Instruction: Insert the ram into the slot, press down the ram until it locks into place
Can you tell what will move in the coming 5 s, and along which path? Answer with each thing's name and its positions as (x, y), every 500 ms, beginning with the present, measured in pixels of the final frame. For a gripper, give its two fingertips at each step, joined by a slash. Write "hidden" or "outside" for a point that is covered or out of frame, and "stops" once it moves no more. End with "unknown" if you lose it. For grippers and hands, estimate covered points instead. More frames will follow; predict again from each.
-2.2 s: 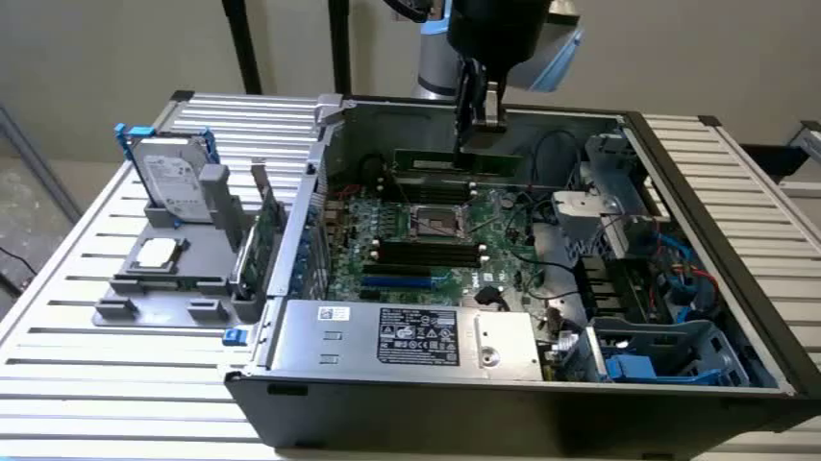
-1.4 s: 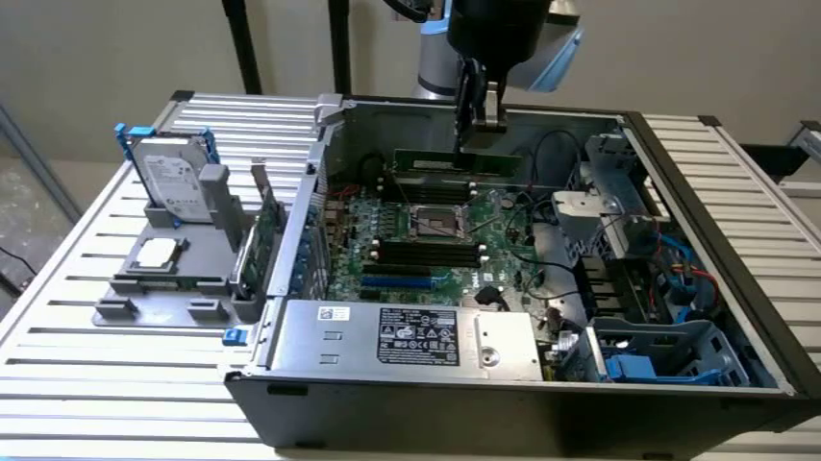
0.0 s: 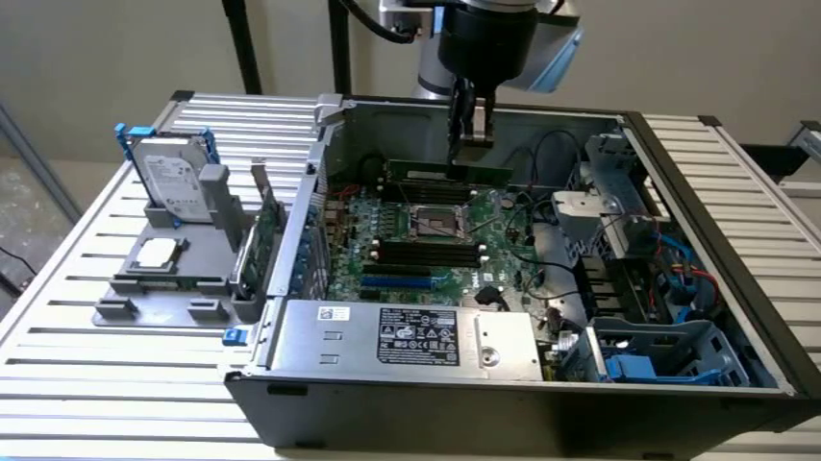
green RAM stick: (449, 173) (443, 179) (437, 186) (437, 191) (437, 197) (436, 203) (435, 208) (434, 213) (433, 219) (433, 224) (432, 230)
gripper: (454, 174)/(455, 176) (449, 180)/(449, 182) (442, 186)/(442, 188) (442, 192)/(442, 194) (442, 198)/(442, 200) (440, 204)/(440, 206) (439, 210)/(439, 212) (438, 215)/(438, 217) (438, 221)/(438, 223) (437, 226)/(437, 228) (436, 231)/(436, 233)

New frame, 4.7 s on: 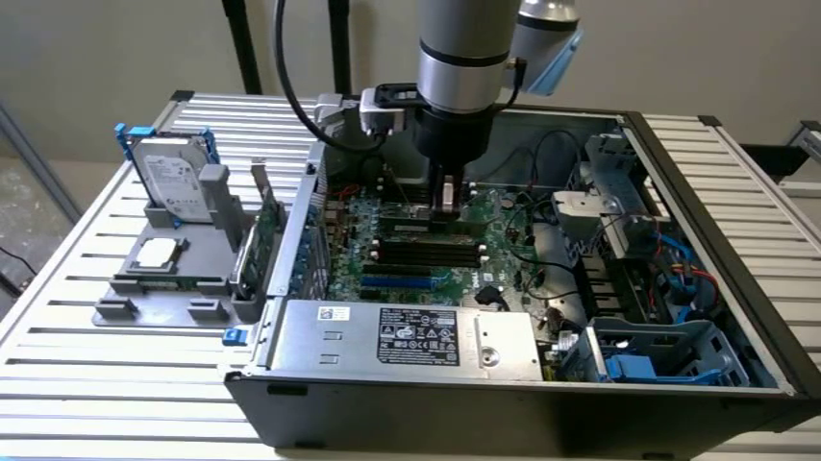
green RAM stick: (432, 227) (432, 233) (431, 238) (431, 243) stops
gripper: (437, 228)/(437, 230) (436, 233)/(436, 235) (435, 238)/(436, 240) (436, 244)/(436, 245) (436, 245)/(436, 247) stops

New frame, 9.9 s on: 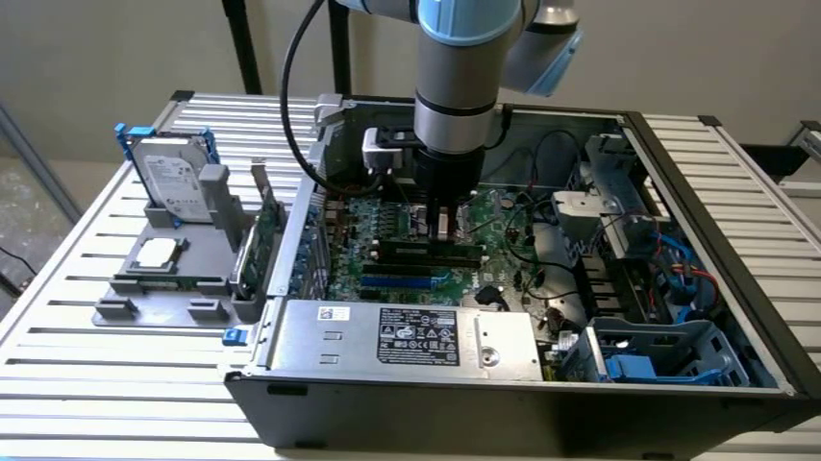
gripper: (435, 252)/(435, 254) (435, 252)/(435, 254) (435, 252)/(435, 254) (435, 253)/(435, 255) (435, 254)/(435, 256) (435, 254)/(435, 257) (435, 248)/(435, 258) (437, 237)/(437, 247) (438, 235)/(438, 237) stops

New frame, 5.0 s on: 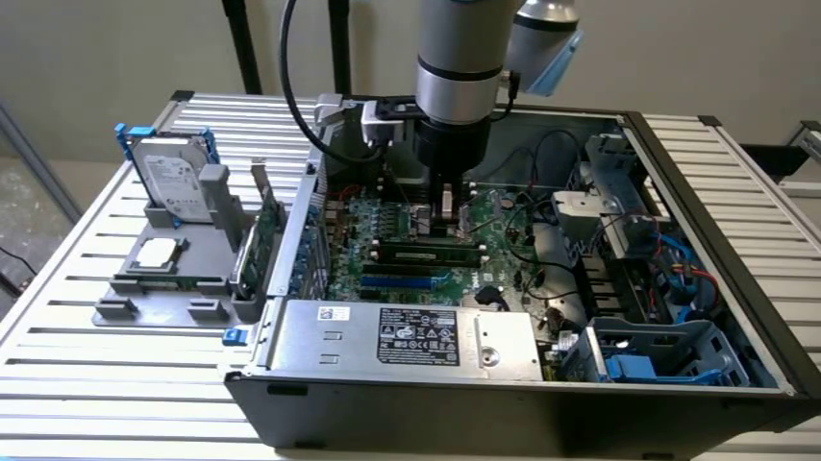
gripper: (438, 236)/(438, 236) (438, 236)/(438, 236) (437, 236)/(437, 237) (434, 239)/(434, 239) (434, 243)/(434, 243) (433, 247)/(433, 247) (433, 249)/(433, 250) (432, 252)/(432, 252) (432, 253)/(432, 253) (434, 242)/(434, 242) (440, 234)/(440, 234)

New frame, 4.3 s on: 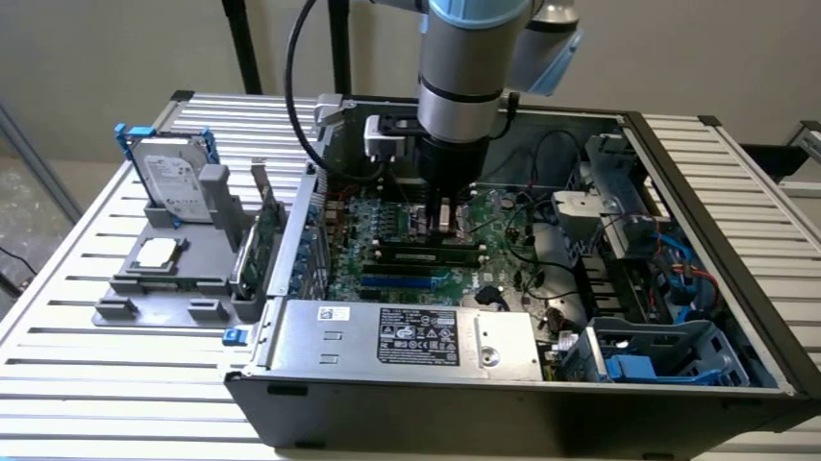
gripper: (433, 247)/(433, 247) (439, 236)/(439, 237) stops

